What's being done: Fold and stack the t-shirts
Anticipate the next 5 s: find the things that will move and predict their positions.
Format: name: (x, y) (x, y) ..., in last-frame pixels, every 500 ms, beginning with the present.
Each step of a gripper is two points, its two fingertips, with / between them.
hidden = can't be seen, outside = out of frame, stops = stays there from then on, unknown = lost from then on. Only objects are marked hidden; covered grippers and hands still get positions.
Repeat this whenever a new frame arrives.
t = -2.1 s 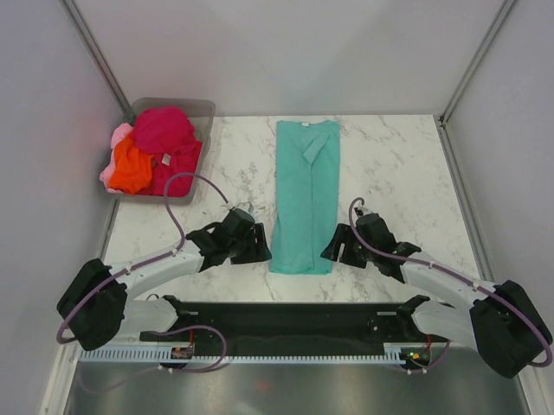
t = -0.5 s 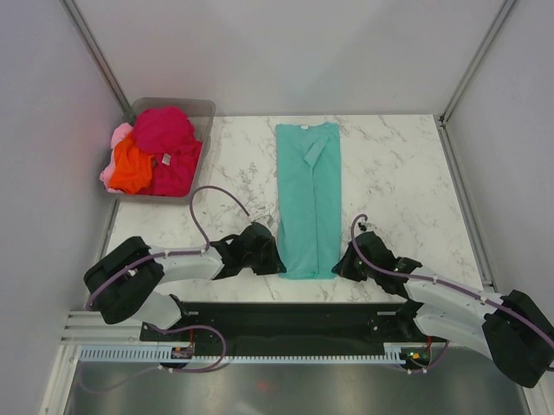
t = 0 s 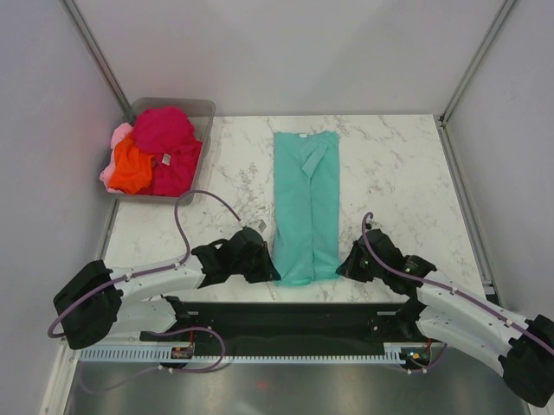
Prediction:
teal t-shirt: (306, 208) (307, 193) (308, 180) stops
robot's left gripper: (279, 276)/(279, 276) (283, 217)/(283, 217) (282, 188)/(282, 188) (280, 181)/(285, 179) (254, 172)/(267, 166) (289, 191)/(302, 189) (295, 168)/(307, 165) (256, 191)/(268, 187) (263, 218)/(274, 214) (275, 223)/(286, 219) (279, 221)/(285, 218)
robot's right gripper: (338, 271)/(338, 271) (333, 220)/(333, 220) (336, 185)/(336, 185) (334, 184)/(334, 184) (334, 156)/(357, 164) (338, 208)/(361, 217) (343, 208)/(366, 215) (337, 225)/(359, 232) (331, 215)/(342, 219) stops

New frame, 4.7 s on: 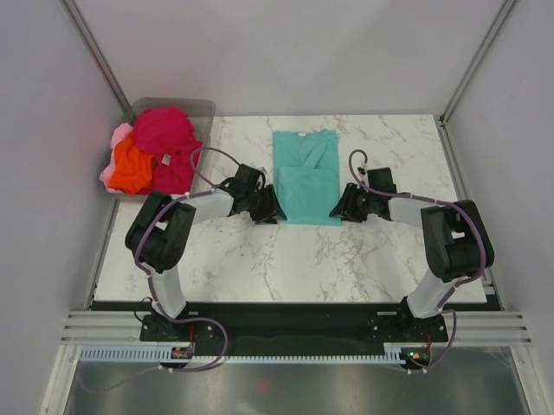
teal t-shirt: (306, 178) (306, 178) (316, 190) (307, 223) (304, 225) (306, 223) (306, 213) (303, 209) stops
robot's left gripper: (277, 222)/(286, 218) (280, 220)/(285, 219) (290, 230)/(291, 230) (291, 257)/(292, 257) (283, 254)/(284, 254) (275, 231)/(275, 231) (270, 207)/(271, 207) (265, 201)/(266, 200) (252, 179)/(265, 174) (297, 212)/(305, 211) (281, 237)/(288, 235)
robot's right gripper: (331, 215)/(338, 218) (333, 219)/(339, 221) (343, 235)/(343, 235) (355, 247)/(355, 247) (353, 229)/(353, 229) (343, 211)/(343, 211) (329, 182)/(329, 182) (320, 177)/(320, 177) (314, 153)/(332, 160) (317, 194)/(317, 194) (320, 211)/(320, 211)

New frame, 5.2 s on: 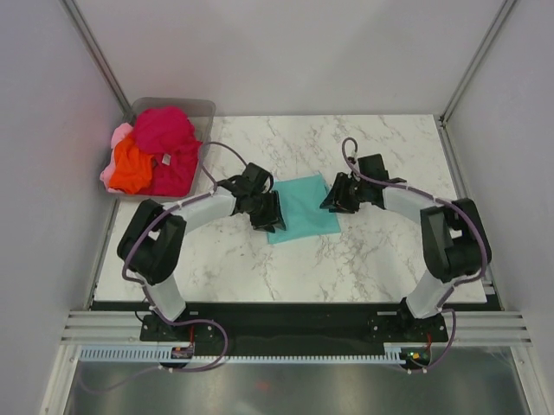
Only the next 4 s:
teal t-shirt: (299, 209) (299, 209) (299, 209) (299, 210) (328, 192) (371, 157) (395, 140) (406, 136) (407, 136)
robot's left gripper: (275, 230)/(285, 227) (256, 204)/(267, 204) (216, 238)/(228, 240) (212, 237)/(224, 239) (211, 237)/(222, 239) (210, 236)/(222, 238) (210, 236)/(222, 237) (209, 234)/(221, 235) (202, 232)/(216, 232)
robot's right gripper: (321, 206)/(329, 210) (317, 174)/(340, 177) (314, 193)/(334, 196) (317, 197)/(317, 197) (346, 183)/(346, 183) (403, 139)/(403, 139) (422, 130)/(422, 130) (430, 118)/(455, 118) (386, 111)/(416, 119)

